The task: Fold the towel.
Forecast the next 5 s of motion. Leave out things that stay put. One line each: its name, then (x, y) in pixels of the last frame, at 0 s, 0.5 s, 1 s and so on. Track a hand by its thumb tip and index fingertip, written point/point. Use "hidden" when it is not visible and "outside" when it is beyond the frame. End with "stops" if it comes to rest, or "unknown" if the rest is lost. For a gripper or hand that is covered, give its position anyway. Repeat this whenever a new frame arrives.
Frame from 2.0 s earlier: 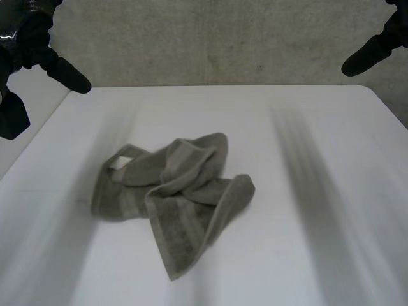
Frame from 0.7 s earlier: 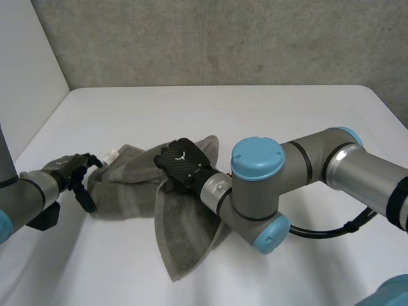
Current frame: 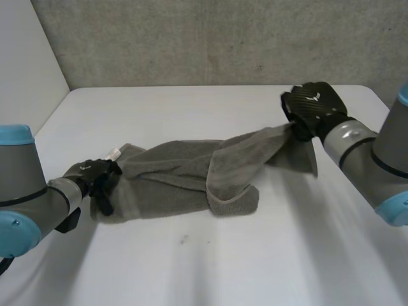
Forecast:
grey towel: (198, 175) (204, 176) (208, 120) (214, 58) (216, 114) (217, 171) (218, 204) (217, 199) (217, 195) (219, 191) (250, 76)
left hand: (109, 212)/(120, 172) (105, 208)/(116, 183) (86, 140)/(93, 127) (67, 70)/(73, 52) (75, 125)/(85, 91) (83, 179)/(98, 131) (92, 213)/(109, 160) (101, 216)/(117, 173) (110, 219)/(126, 187) (114, 205)/(128, 183) (79, 78)/(88, 67)
right hand: (298, 136)/(289, 120) (324, 158)/(315, 142) (347, 103)/(339, 88) (370, 44)/(361, 28) (359, 115)/(344, 89) (348, 187)/(327, 149) (343, 221)/(321, 182) (345, 201)/(330, 173) (348, 180)/(339, 164) (339, 165)/(332, 151) outside

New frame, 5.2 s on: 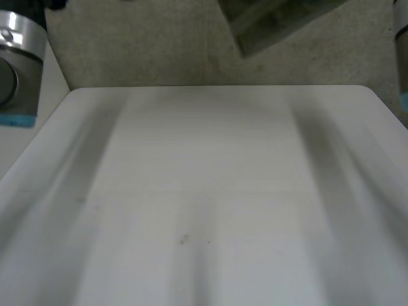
grey towel: (268, 10) (234, 107) (216, 167) (221, 181) (225, 195) (219, 99) (217, 109) (222, 187) (225, 192) (225, 185) (224, 184)
left hand: (59, 6)/(64, 0) (96, 129)/(104, 116) (118, 199)/(127, 182) (105, 205)/(115, 190) (92, 207)/(103, 192) (82, 104)/(91, 92) (91, 138)/(99, 125) (86, 224)/(96, 207) (94, 196)/(103, 181) (108, 162)/(121, 129) (99, 180)/(114, 152)
right hand: outside outside (319, 191)/(310, 176) (354, 204)/(338, 189) (371, 200)/(349, 184) (364, 95)/(352, 76) (352, 134)/(338, 114) (367, 224)/(345, 204) (362, 197)/(344, 180) (346, 155)/(333, 121) (344, 176)/(331, 145)

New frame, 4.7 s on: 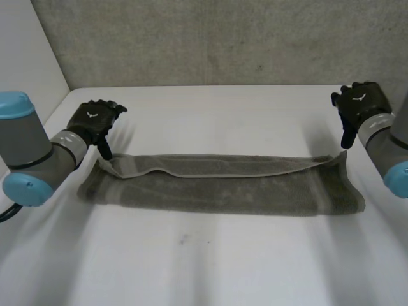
grey towel: (224, 184) (224, 184) (221, 179) (221, 181) (227, 184) (233, 187) (239, 189) (234, 191) (226, 194) (212, 196) (213, 198)
left hand: (108, 157)/(125, 110) (93, 196)/(107, 181) (99, 170)/(115, 129) (101, 189)/(120, 147) (109, 186)/(128, 140) (116, 183)/(136, 133) (123, 180)/(143, 126) (150, 193)/(169, 136) (162, 196)/(179, 135) (141, 176)/(149, 111) (189, 220)/(196, 168)
right hand: (346, 146)/(334, 98) (342, 196)/(328, 176) (337, 184)/(320, 142) (353, 221)/(332, 178) (305, 216)/(281, 173) (257, 211)/(229, 167) (209, 205)/(178, 162) (251, 195)/(225, 156) (267, 193)/(244, 157) (205, 220)/(179, 177) (245, 214)/(224, 164)

